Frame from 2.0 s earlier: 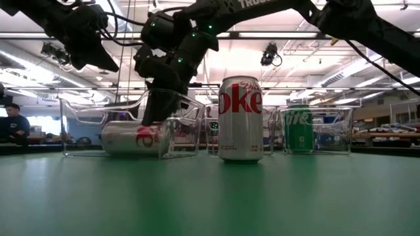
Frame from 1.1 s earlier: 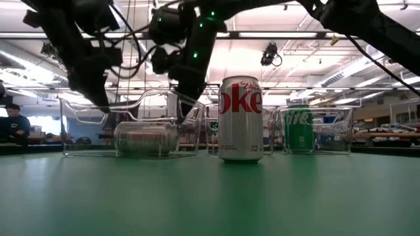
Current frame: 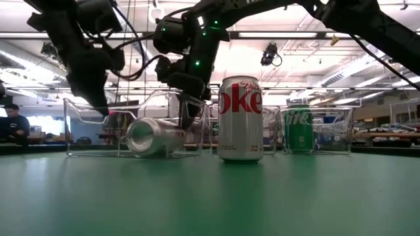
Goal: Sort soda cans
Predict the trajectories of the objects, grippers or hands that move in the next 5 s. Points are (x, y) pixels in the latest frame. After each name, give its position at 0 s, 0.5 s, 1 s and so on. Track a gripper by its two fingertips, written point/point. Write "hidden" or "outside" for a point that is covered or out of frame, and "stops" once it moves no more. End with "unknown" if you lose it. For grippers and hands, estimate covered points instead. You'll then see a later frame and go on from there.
silver Diet Coke can: (156, 137) (152, 137) (149, 137) (144, 138) (145, 137) (150, 138) (152, 138) (152, 138) (149, 138) (148, 138) (152, 138)
clear plastic bin: (136, 127) (137, 127) (138, 127) (138, 127) (140, 128) (141, 128) (146, 128) (150, 128) stops
robot's left gripper: (106, 116)/(106, 116) (109, 123)/(109, 123) (116, 116)/(116, 116) (122, 101)/(122, 101) (123, 104)/(123, 104) (122, 125)/(122, 125) (124, 125)/(124, 125) (134, 104)/(134, 104) (143, 129)/(143, 129) (139, 125)/(139, 125) (145, 124)/(145, 124)
robot's right gripper: (184, 129)/(184, 129) (182, 133)/(183, 133) (171, 121)/(172, 121) (155, 122)/(155, 123) (163, 113)/(164, 113) (174, 134)/(175, 134) (169, 128)/(169, 128) (170, 126)/(170, 127) (177, 137)/(178, 137) (173, 137)/(174, 137) (173, 137)/(174, 137)

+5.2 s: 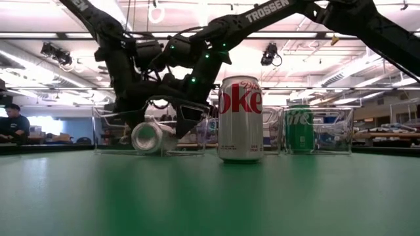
silver Diet Coke can: (154, 138) (159, 132) (151, 131) (153, 124) (161, 118) (165, 120) (165, 126) stops
robot's left gripper: (144, 139)/(144, 139) (152, 139)/(152, 139) (153, 119)/(153, 119) (154, 112)/(154, 112) (150, 101)/(150, 101) (147, 109)/(147, 109) (146, 108)/(146, 108) (139, 96)/(139, 96) (127, 73)/(127, 73) (160, 66)/(160, 65) (168, 68)/(168, 68)
robot's right gripper: (176, 138)/(177, 138) (177, 146)/(178, 146) (170, 137)/(171, 137) (172, 122)/(173, 122) (175, 113)/(175, 113) (175, 110)/(176, 109) (181, 115)/(183, 114) (187, 79)/(192, 78) (228, 24)/(233, 43) (248, 19)/(245, 44) (244, 30)/(243, 50)

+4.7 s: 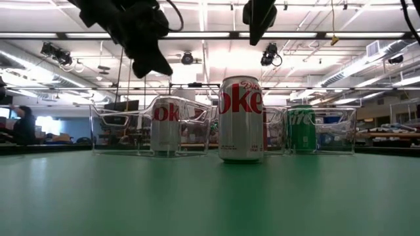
silver Diet Coke can: (241, 119) (241, 119) (241, 119) (238, 118) (223, 87) (193, 52) (184, 68) (186, 87) (180, 122) (166, 123) (165, 123)
robot's left gripper: (171, 71)/(171, 71) (158, 64)/(158, 64) (149, 61)/(149, 61) (145, 61)/(145, 61) (115, 88)/(115, 88) (107, 110)/(107, 110) (110, 110)/(110, 110) (111, 110)/(111, 110) (111, 109)/(111, 109) (114, 108)/(114, 108) (122, 96)/(122, 96)
robot's right gripper: (258, 24)/(254, 43) (241, 45)/(240, 66) (241, 66)/(237, 84) (246, 99)/(240, 110) (237, 64)/(231, 80) (185, 19)/(190, 31) (189, 54)/(193, 66) (189, 68)/(193, 78) (184, 106)/(189, 113) (171, 91)/(177, 98) (207, 64)/(207, 67)

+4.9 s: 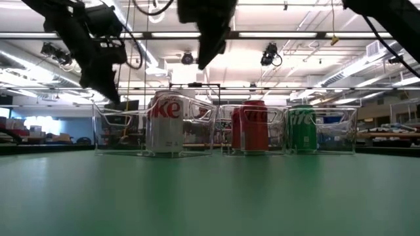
silver Diet Coke can: hidden hidden hidden (179, 128) (176, 128) (169, 129) stops
silver Diet Coke can: (165, 123) (165, 123) (165, 123) (170, 125) (166, 125) (152, 127) stops
clear plastic bin: (155, 128) (155, 128) (155, 128) (169, 128) (172, 129) (162, 129) (162, 129) (161, 129) (157, 130) stops
clear plastic bin: (253, 130) (253, 130) (253, 130) (255, 130) (253, 130) (240, 130) (240, 130) (240, 130) (239, 131) (235, 131) (231, 131)
red Coca-Cola can: (255, 127) (255, 127) (255, 127) (259, 127) (257, 127) (243, 127) (243, 127) (243, 127) (243, 127) (239, 127) (235, 128)
robot's left gripper: (118, 104)/(118, 104) (119, 56)/(119, 56) (91, 106)/(91, 106) (123, 116)/(123, 116) (140, 96)/(140, 96) (151, 66)/(151, 66) (143, 71)/(143, 71) (130, 130)/(130, 130) (118, 113)/(118, 113) (133, 123)/(133, 123) (120, 126)/(120, 126)
robot's right gripper: (196, 65)/(197, 70) (220, 78)/(220, 78) (227, 79)/(226, 79) (224, 112)/(224, 112) (182, 115)/(182, 115) (151, 97)/(151, 97) (203, 43)/(203, 43) (250, 86)/(250, 86) (264, 127)/(264, 127) (247, 119)/(247, 119) (250, 104)/(250, 104)

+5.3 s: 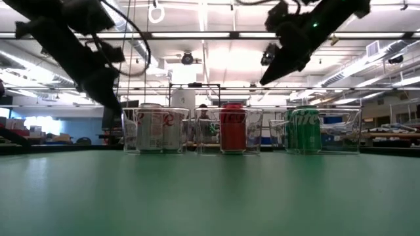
robot's left gripper: (121, 114)/(121, 114) (128, 57)/(128, 57) (122, 30)/(122, 30) (121, 27)/(121, 27) (114, 43)/(114, 43) (108, 49)/(108, 49) (110, 49)/(110, 49) (114, 70)/(114, 70) stops
robot's right gripper: (261, 85)/(261, 85) (272, 70)/(272, 70) (302, 66)/(302, 66) (322, 67)/(322, 67) (330, 72)/(330, 72) (330, 70)/(330, 70) (322, 76)/(322, 76) (320, 78)/(320, 78) stops

